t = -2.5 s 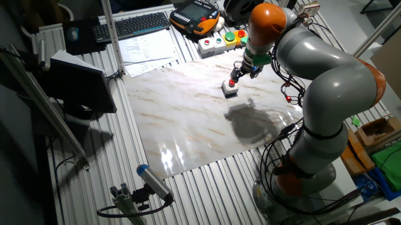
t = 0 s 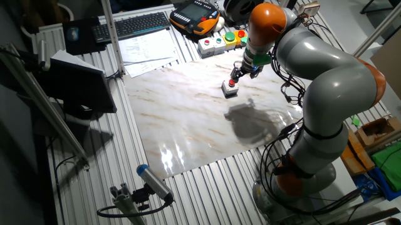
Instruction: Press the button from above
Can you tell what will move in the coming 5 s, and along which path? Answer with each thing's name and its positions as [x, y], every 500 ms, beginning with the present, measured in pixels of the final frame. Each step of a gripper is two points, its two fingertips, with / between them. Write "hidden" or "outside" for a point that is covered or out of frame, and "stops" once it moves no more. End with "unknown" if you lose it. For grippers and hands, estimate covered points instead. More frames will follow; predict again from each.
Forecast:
black two-finger gripper: [235, 81]/[252, 77] [235, 81]/[252, 77] [235, 81]/[252, 77] [236, 81]/[250, 78] [239, 81]/[246, 80] [241, 81]/[244, 81] [241, 81]/[243, 81] [239, 82]/[242, 81] [237, 80]/[239, 79] stops

